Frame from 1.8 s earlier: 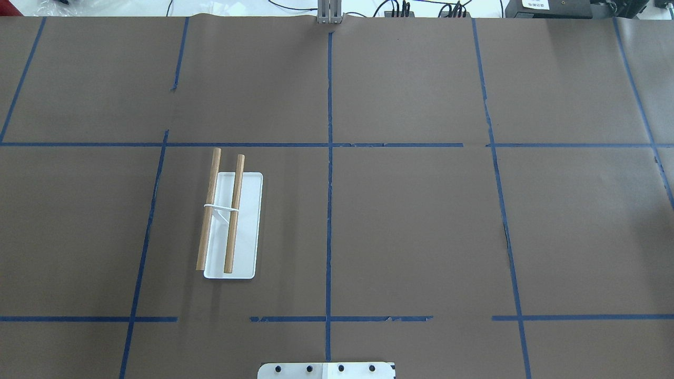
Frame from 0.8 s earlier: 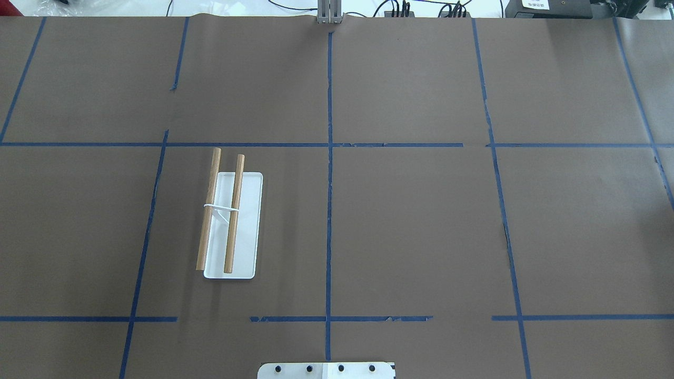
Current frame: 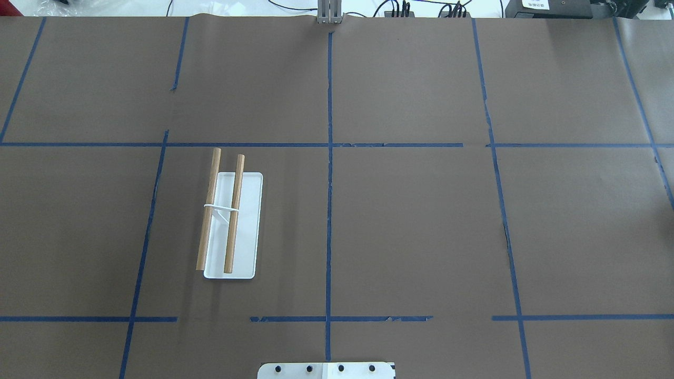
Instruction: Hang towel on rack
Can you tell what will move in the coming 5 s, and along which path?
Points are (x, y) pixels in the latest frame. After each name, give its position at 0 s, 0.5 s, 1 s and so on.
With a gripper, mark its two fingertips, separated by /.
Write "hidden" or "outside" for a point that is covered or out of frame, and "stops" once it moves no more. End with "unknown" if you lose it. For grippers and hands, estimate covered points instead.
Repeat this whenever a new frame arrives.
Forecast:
purple towel: hidden hidden hidden hidden hidden hidden hidden (649, 169) (602, 148) (555, 128) (494, 135)
robot's left gripper: outside outside outside outside outside outside outside outside outside (50, 62)/(89, 63) (184, 107)/(222, 84)
robot's right gripper: outside outside outside outside outside outside outside outside outside (606, 87)/(607, 86) (532, 101)/(532, 100)

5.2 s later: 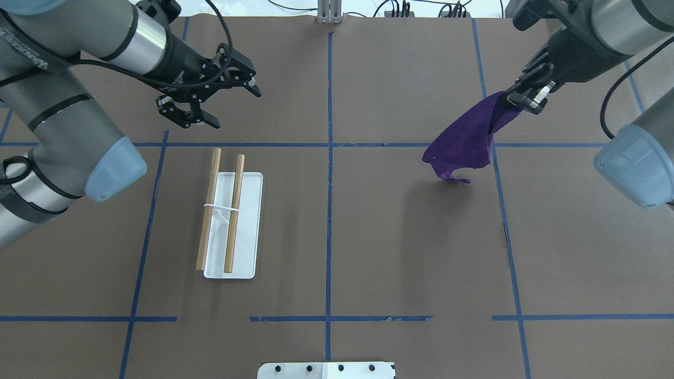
purple towel: (467, 139) (408, 149) (381, 154) (364, 156) (366, 159) (364, 161) (363, 162) (362, 163) (348, 177) (316, 188) (268, 183)
robot's left gripper: (219, 123)/(257, 95) (276, 138)/(305, 103) (304, 142)/(326, 111) (320, 158)/(342, 128) (332, 171)/(352, 146) (336, 174)/(356, 150) (337, 174)/(356, 150) (347, 164)/(349, 161) (342, 164)/(342, 163) (307, 173)/(308, 173) (239, 160)/(240, 160)
robot's right gripper: (500, 104)/(500, 103) (436, 119)/(436, 118) (404, 121)/(405, 120) (387, 123)/(387, 122) (383, 124)/(383, 123) (380, 126)/(381, 125) (379, 126)/(380, 126) (379, 126)/(380, 125) (382, 128)/(385, 125) (404, 134)/(426, 105) (469, 115)/(503, 90)

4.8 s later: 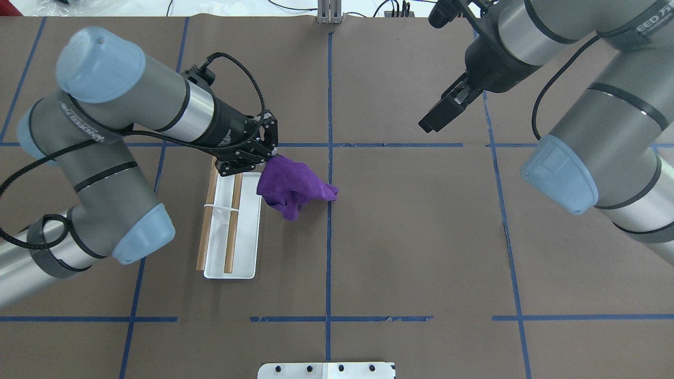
purple towel: (291, 185) (237, 179) (214, 173) (220, 173) stops
robot's left gripper: (262, 159)/(263, 158) (206, 164)/(206, 164) (170, 165)/(171, 165) (160, 166)/(174, 160) (121, 159)/(162, 150) (15, 110)/(61, 122) outside outside outside outside outside
robot's right gripper: (441, 122)/(471, 93) (515, 108)/(551, 88) (565, 99)/(599, 77) (575, 99)/(608, 77) (603, 99)/(639, 79) outside outside outside outside stops

